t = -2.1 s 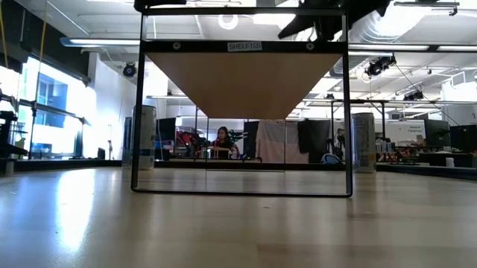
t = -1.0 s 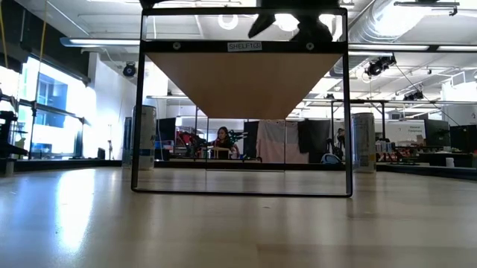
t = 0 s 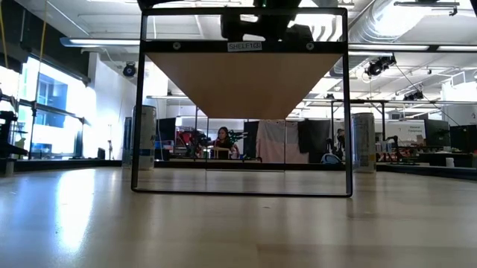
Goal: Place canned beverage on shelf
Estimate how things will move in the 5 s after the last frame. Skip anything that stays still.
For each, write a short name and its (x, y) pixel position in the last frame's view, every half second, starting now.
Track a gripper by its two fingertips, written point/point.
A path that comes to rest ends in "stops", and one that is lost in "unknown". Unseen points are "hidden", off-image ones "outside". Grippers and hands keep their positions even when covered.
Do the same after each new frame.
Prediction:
robot's right gripper: (236, 59)/(270, 64) (228, 73)/(260, 77) (221, 69)/(254, 79) (236, 74)/(269, 79) (248, 82)/(280, 86) (238, 61)/(268, 68) (253, 65)/(262, 67) (254, 67)/(254, 67) (255, 71)/(255, 71) (255, 73)/(255, 73) (260, 77)/(260, 77)

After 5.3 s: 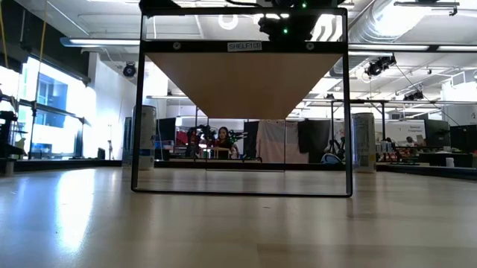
robot's left gripper: (185, 15)/outside (202, 60)/(201, 47) (204, 68)/(204, 51) (209, 75)/(211, 59) (211, 78)/(213, 62) (211, 77)/(213, 61) (208, 79)/(210, 63) (194, 61)/(197, 44) (187, 27)/(184, 3) (180, 10)/outside (179, 10)/outside
robot's right gripper: (265, 80)/(265, 80) (264, 81)/(264, 81) (262, 82)/(262, 82) (261, 81)/(261, 81) (257, 78)/(257, 78) (257, 78)/(257, 78) (260, 81)/(260, 81) (278, 71)/(278, 71) (283, 6)/(283, 6) (272, 27)/(278, 38) (269, 52)/(280, 63)

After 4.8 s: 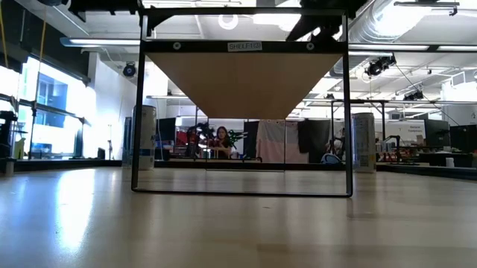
robot's right gripper: (285, 42)/(293, 58) (253, 58)/(268, 65) (244, 57)/(261, 65) (244, 56)/(261, 62) (240, 55)/(257, 63) (241, 57)/(257, 64) (240, 58)/(256, 66) (240, 58)/(256, 66) (239, 58)/(254, 67) (243, 62)/(253, 67) (243, 62)/(253, 67)

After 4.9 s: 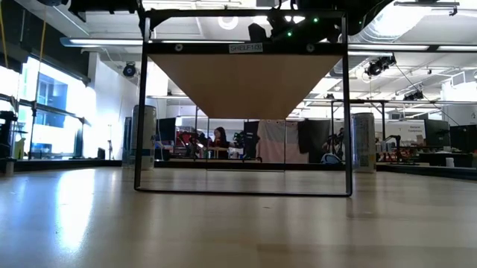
robot's right gripper: (243, 62)/(253, 67) (248, 56)/(256, 62) (250, 52)/(255, 60) (245, 54)/(248, 62) (245, 58)/(250, 65) (245, 56)/(250, 65) (245, 59)/(250, 67) (253, 57)/(257, 67) (264, 57)/(268, 66) (261, 62)/(262, 62) (258, 69)/(258, 69)

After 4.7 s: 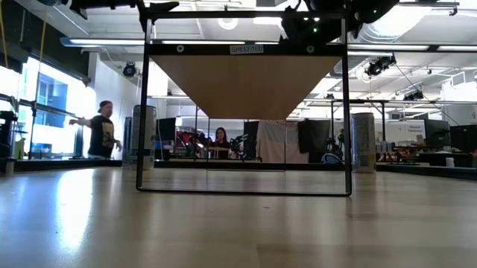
robot's left gripper: (179, 3)/outside (179, 3)/outside (179, 3)/outside (179, 3)/outside (179, 3)/outside (179, 3)/outside (180, 2)/outside (180, 7)/outside (180, 23)/outside outside outside
robot's right gripper: (261, 65)/(261, 65) (257, 68)/(257, 68) (256, 68)/(256, 68) (257, 74)/(257, 74) (258, 74)/(258, 74) (258, 70)/(258, 70) (273, 65)/(273, 65) (278, 26)/(278, 26) (274, 21)/(274, 21) (271, 16)/(271, 16) (275, 29)/(275, 29)

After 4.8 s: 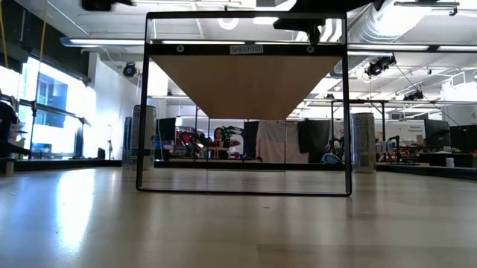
robot's left gripper: (130, 5)/outside outside outside outside outside outside outside outside outside (203, 2)/outside (206, 8)/outside
robot's right gripper: (273, 26)/(273, 26) (280, 36)/(280, 36) (280, 40)/(280, 40) (280, 40)/(280, 40) (280, 42)/(280, 42) (280, 43)/(280, 43) (280, 42)/(280, 42) (274, 21)/(274, 21) outside outside outside

